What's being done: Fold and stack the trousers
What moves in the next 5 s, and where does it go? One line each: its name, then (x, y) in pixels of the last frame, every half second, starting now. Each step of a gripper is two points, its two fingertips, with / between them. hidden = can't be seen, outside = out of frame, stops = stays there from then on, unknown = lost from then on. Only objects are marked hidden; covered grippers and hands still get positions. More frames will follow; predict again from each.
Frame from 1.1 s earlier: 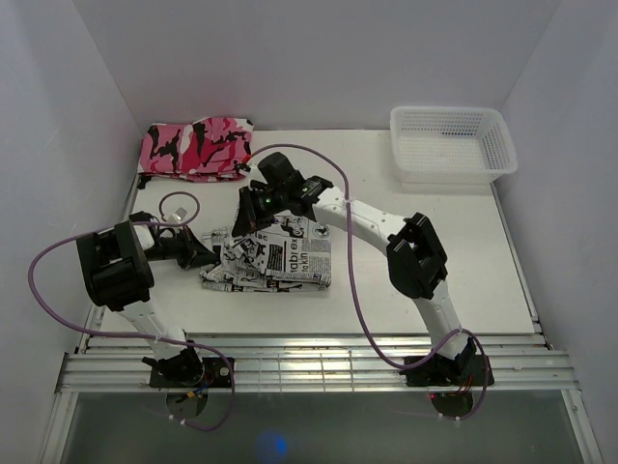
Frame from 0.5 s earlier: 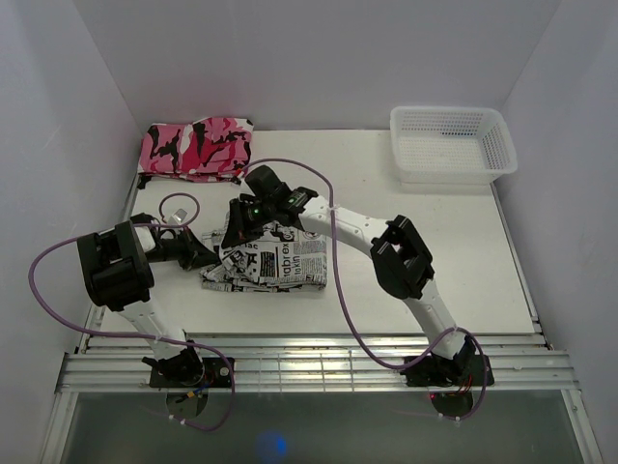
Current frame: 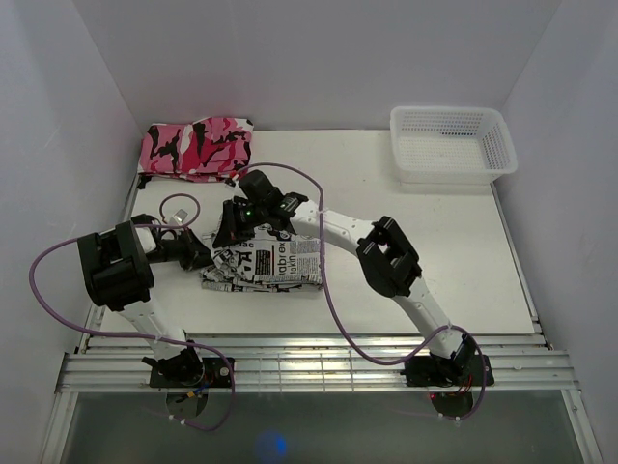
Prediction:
newspaper-print trousers: (265, 258) (243, 256) (237, 255) (235, 256) (235, 257) (236, 257) (239, 255) (247, 245) (247, 244) (249, 240) (251, 235)
robot's left gripper: (220, 259)/(220, 259) (172, 251)/(182, 240) (166, 229)/(183, 226) (179, 261)/(180, 260) (183, 270)/(183, 270) (166, 233)/(173, 233) (190, 239)/(193, 235) (187, 223)/(200, 214) (137, 216)/(153, 205) (146, 244)/(159, 228) (156, 253)/(168, 232)
robot's right gripper: (214, 247)/(214, 247) (197, 245)/(212, 243) (275, 220)/(285, 206) (273, 262)/(279, 249) (277, 289)/(285, 282) (275, 261)/(280, 247) (267, 250)/(274, 242) (296, 227)/(307, 220) (242, 269)/(248, 241) (237, 275)/(240, 251) (237, 257)/(237, 254)

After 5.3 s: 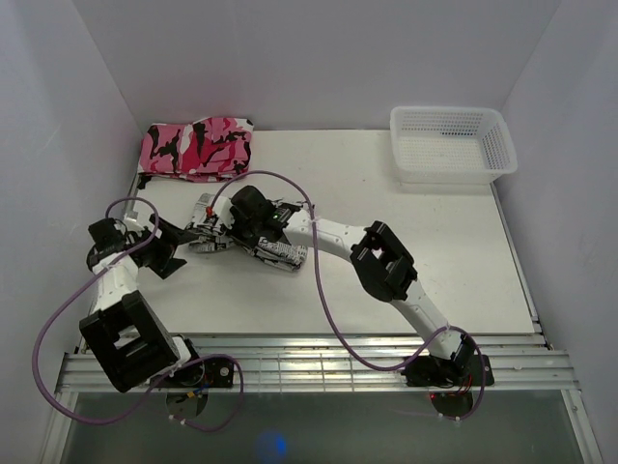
newspaper-print trousers: (252, 232) (253, 234) (253, 237) (254, 239) (264, 223) (276, 199) (271, 142) (251, 112) (221, 118) (206, 128) (198, 139)
robot's left gripper: (186, 259)/(196, 236) (202, 257)/(213, 231) (209, 263)/(220, 238) (218, 250)/(223, 234) (222, 238)/(223, 236) (255, 178)/(258, 178) (258, 125)/(260, 126) (233, 95)/(237, 95) (195, 102)/(198, 102) (171, 140)/(174, 138) (154, 173)/(168, 157)
robot's right gripper: (237, 243)/(238, 241) (237, 248)/(238, 246) (233, 247)/(235, 245) (230, 251)/(231, 249) (233, 264)/(245, 250) (326, 198)/(342, 184) (340, 214)/(357, 201) (341, 215)/(358, 202) (341, 218)/(358, 205) stops

